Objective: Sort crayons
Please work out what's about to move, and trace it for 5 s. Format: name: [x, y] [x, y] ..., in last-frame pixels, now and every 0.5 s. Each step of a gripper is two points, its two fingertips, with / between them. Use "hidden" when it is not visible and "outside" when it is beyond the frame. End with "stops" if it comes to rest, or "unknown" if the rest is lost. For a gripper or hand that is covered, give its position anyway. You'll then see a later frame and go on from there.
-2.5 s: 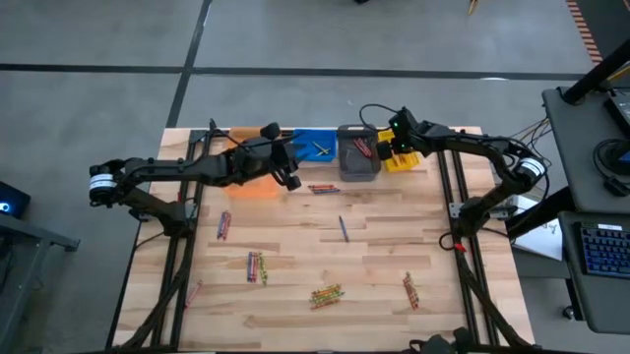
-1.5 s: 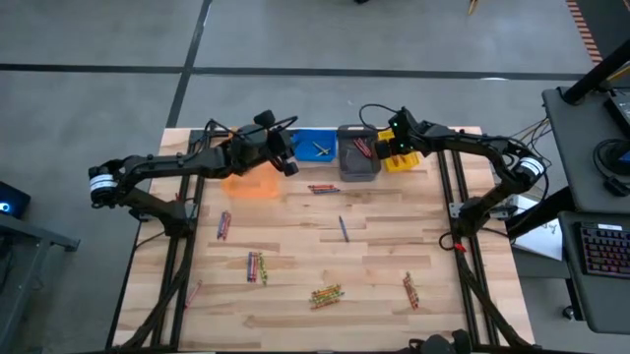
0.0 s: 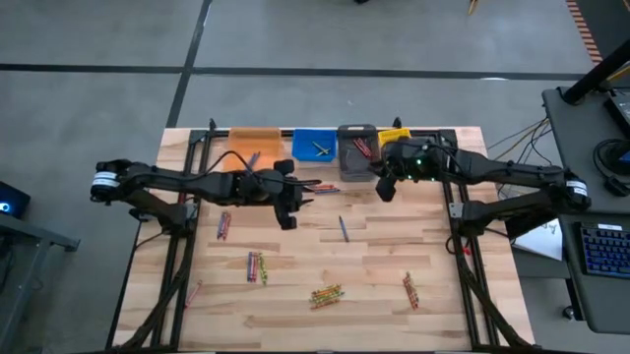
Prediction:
blue crayon: [344, 229] [344, 229] [344, 229] [343, 230] [339, 226] [329, 206] hidden hidden hidden hidden [256, 165]
robot's left gripper: [313, 193]/[314, 199] [330, 205]/[329, 213] [346, 219]/[340, 227] [344, 227]/[339, 232] [340, 228]/[340, 228] [324, 191]/[324, 191] [273, 161]/[273, 161] [257, 161]/[257, 161] [255, 160]/[255, 160] [257, 166]/[257, 166] [255, 163]/[258, 166]
robot's right gripper: [367, 170]/[369, 167] [368, 187]/[369, 185] stops

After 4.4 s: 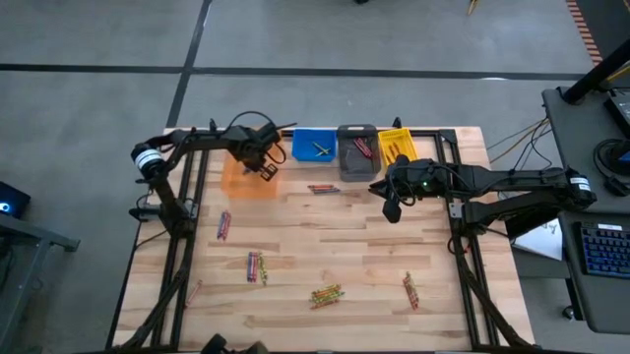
blue crayon: [249, 266] [249, 266] [249, 266] [249, 266] [249, 266] [249, 266] hidden hidden hidden [238, 267] [235, 268]
robot's left gripper: [256, 165]/[256, 165] [256, 164]/[258, 166] [255, 159]/[258, 162] [276, 157]/[279, 161] [280, 206]/[281, 211] [274, 243]/[272, 249] [269, 252]/[265, 260] [266, 252]/[262, 260] [271, 250]/[267, 257] [267, 247]/[263, 255] [262, 253]/[258, 261]

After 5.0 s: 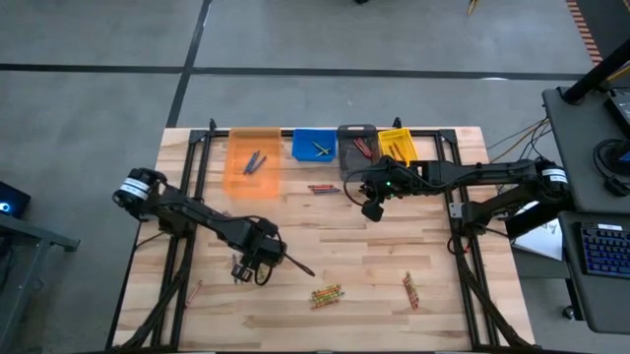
green crayon: hidden hidden hidden hidden hidden hidden [316, 132] [316, 135] [316, 136] [311, 141] [308, 143]
robot's left gripper: [262, 253]/[258, 261] [267, 251]/[262, 259] [274, 254]/[269, 261] [272, 254]/[271, 254] [287, 213]/[287, 213] [299, 125]/[299, 125] [312, 136]/[312, 136] [314, 135]/[314, 135] [312, 137]/[312, 137] [306, 144]/[306, 145] [307, 145]/[308, 148]
robot's right gripper: [359, 191]/[360, 189] [359, 191]/[360, 189] [359, 191]/[360, 189] [359, 195]/[360, 193] [362, 193]/[362, 191] [367, 169]/[367, 168] [368, 167]/[369, 165] [368, 166]/[369, 164] [368, 166]/[369, 165] [368, 167]/[369, 166] [357, 159]/[358, 157]

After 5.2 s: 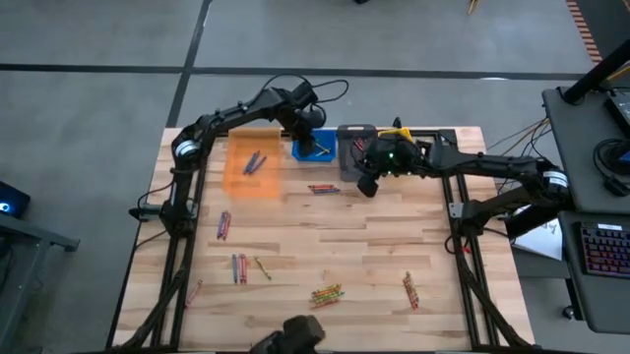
robot's left gripper: [314, 148]/[315, 151] [312, 161]/[313, 165] [302, 178]/[303, 183] [311, 181]/[311, 185] [316, 184]/[317, 188] [321, 184]/[322, 188] [323, 188]/[325, 194] [323, 190]/[324, 197] [323, 194]/[324, 200] [323, 201]/[323, 202] [317, 195]/[317, 195]
robot's right gripper: [354, 167]/[354, 165] [356, 183]/[357, 181] [368, 203]/[369, 201] [350, 200]/[350, 198] [351, 191]/[352, 189] stops

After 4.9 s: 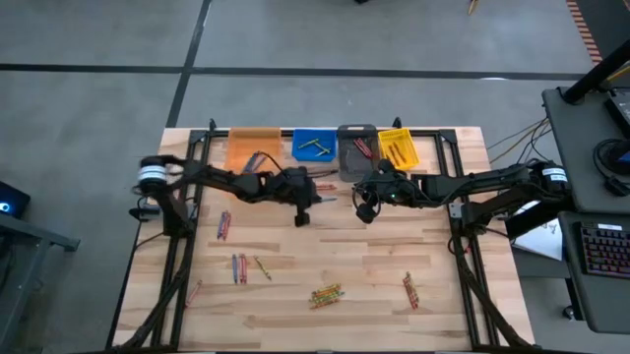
blue crayon: [324, 200] hidden hidden hidden [240, 154] hidden hidden hidden hidden hidden hidden
robot's left gripper: [320, 201]/[320, 201] [266, 156]/[266, 156] [241, 152]/[241, 152] [240, 148]/[242, 149] [241, 147]/[245, 150] [271, 149]/[274, 153] [295, 161]/[297, 166] [295, 161]/[297, 167] [300, 159]/[302, 165] stops
robot's right gripper: [352, 188]/[353, 187] [352, 190]/[353, 188] [352, 190]/[353, 188] [352, 190]/[353, 188] [352, 190]/[353, 188] [346, 203]/[347, 201] [365, 219]/[366, 218] [401, 254]/[402, 252] [418, 280]/[418, 280] [412, 277]/[418, 273] [407, 275]/[414, 270]

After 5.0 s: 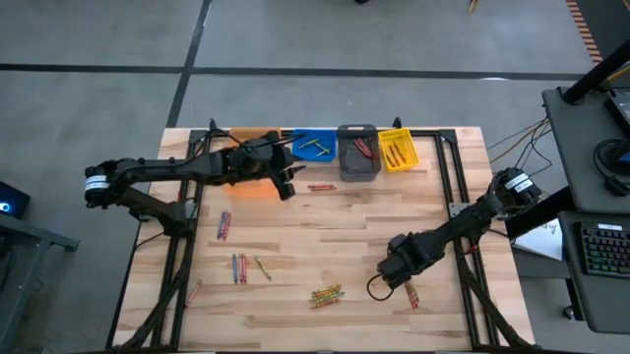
robot's left gripper: [303, 160]/[305, 165] [304, 159]/[306, 164] [304, 159]/[306, 164] [304, 158]/[306, 164] [306, 158]/[308, 163] [311, 158]/[313, 163] [309, 158]/[311, 164] [292, 155]/[294, 161] [283, 154]/[285, 160] [274, 154]/[276, 159] [274, 153]/[276, 159]
robot's right gripper: [407, 275]/[414, 270] [408, 273]/[415, 269] [410, 275]/[415, 271] [412, 273]/[413, 272] [414, 267]/[415, 267] [381, 225]/[381, 225] [338, 159]/[338, 159] [326, 118]/[326, 118] [311, 120]/[311, 120] [319, 125]/[319, 125] [315, 129]/[319, 125]

